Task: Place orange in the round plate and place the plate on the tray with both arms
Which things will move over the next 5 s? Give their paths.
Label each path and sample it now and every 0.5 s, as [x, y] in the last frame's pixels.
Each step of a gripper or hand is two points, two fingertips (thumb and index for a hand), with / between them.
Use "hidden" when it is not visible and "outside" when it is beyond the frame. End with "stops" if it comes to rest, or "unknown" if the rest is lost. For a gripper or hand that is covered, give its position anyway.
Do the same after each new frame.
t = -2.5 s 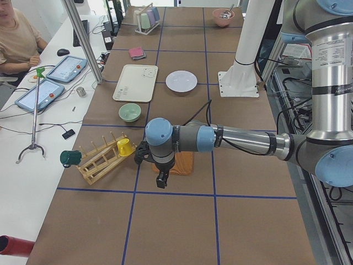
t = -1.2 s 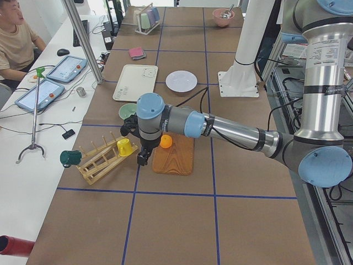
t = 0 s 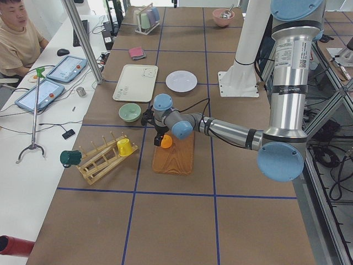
orange: [166, 141] [166, 141] [165, 138] [164, 127] [164, 109] [168, 89] [173, 86] [178, 84] [181, 82] stops
human hand on the left: [29, 70]/[31, 74] [28, 72]/[30, 76] [26, 73]/[28, 77] [23, 74]/[25, 79] [22, 76]/[22, 81] [21, 79]/[20, 84] outside outside outside outside outside
robot's left gripper: [159, 145]/[165, 132] [161, 145]/[167, 133] [162, 148]/[168, 136] [163, 140]/[168, 131] [157, 113]/[161, 105] [168, 92]/[169, 84] [175, 81]/[176, 74] [180, 83]/[181, 76] [180, 85]/[181, 76] [174, 81]/[177, 73] [157, 98]/[164, 89]
robot's right gripper: [176, 8]/[174, 3] [176, 8]/[174, 3] [176, 8]/[174, 3] [176, 8]/[174, 3] [176, 8]/[173, 4] [174, 9]/[171, 5] [174, 10]/[171, 6] [174, 10]/[171, 6] [174, 11]/[171, 6] [174, 11]/[171, 7] [170, 18]/[169, 15]

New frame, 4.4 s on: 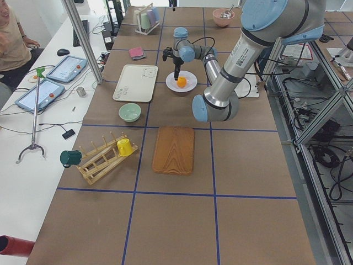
orange: [181, 82] [181, 82] [181, 82] [181, 82] [181, 82] [181, 82] [181, 82] [181, 82] [179, 82] [174, 82] [169, 82]
human hand on the left: outside outside [12, 46]/[15, 50] [6, 35]/[9, 40] [7, 45]/[10, 50] [12, 71]/[16, 76] [10, 74]/[15, 80] [13, 75]/[18, 81] [15, 76]/[19, 82] [17, 77]/[20, 82] [19, 78]/[20, 83]
robot's left gripper: [176, 81]/[178, 72] [161, 94]/[167, 85] [144, 118]/[154, 109] [138, 148]/[149, 134] [143, 172]/[148, 153] [150, 177]/[154, 158] [153, 178]/[157, 159] stops
robot's right gripper: [174, 11]/[171, 7] [171, 16]/[169, 13] [167, 27]/[168, 26] [172, 39]/[175, 39] [181, 49]/[185, 51] [188, 63]/[193, 65] [187, 70]/[192, 71] [181, 73]/[186, 74] [180, 75]/[184, 76] [180, 75]/[181, 75] [175, 70]/[175, 70]

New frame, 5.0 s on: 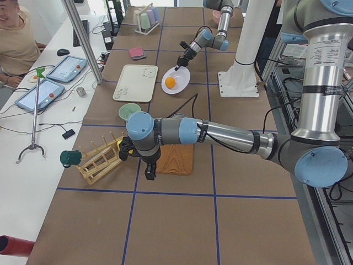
orange: [170, 83] [165, 77] [153, 75] [139, 73] [137, 77] [135, 80] stops
round white plate: [176, 80] [170, 75] [159, 73] [147, 72] [143, 75] [140, 78] stops
human hand on the left: [19, 78]/[20, 83] [16, 76]/[20, 81] [12, 75]/[16, 80] [8, 73]/[11, 78] [12, 76]/[14, 81] [17, 78]/[17, 84] [20, 79]/[18, 85] stops
human hand on the right: [42, 46]/[46, 47] [39, 45]/[44, 47] [37, 44]/[42, 46] [35, 44]/[39, 45] [37, 44]/[42, 46] [40, 45]/[45, 46] stops
robot's left gripper: [154, 176]/[157, 156] [154, 175]/[157, 156] [154, 175]/[157, 155] [153, 174]/[157, 155] [153, 173]/[156, 153] [153, 172]/[156, 153] [153, 173]/[157, 153] [156, 173]/[158, 154] [161, 178]/[163, 159] [162, 180]/[164, 161] [164, 182]/[166, 163]
robot's right gripper: [175, 70]/[176, 71] [171, 65]/[171, 65] [166, 60]/[166, 60] [150, 63]/[150, 64] [141, 66]/[141, 67] [145, 69]/[147, 71] [150, 67]/[155, 66] [151, 50]/[154, 45] [152, 31]/[152, 26] [160, 16]/[157, 11] [169, 4]/outside

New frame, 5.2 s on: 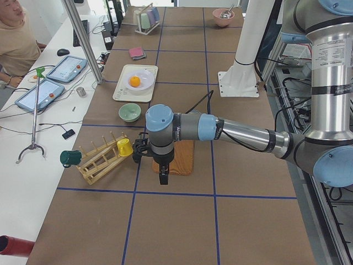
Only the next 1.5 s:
human hand on the left: [20, 79]/[19, 85] [29, 74]/[27, 81] [39, 70]/[36, 77] [46, 66]/[42, 74]

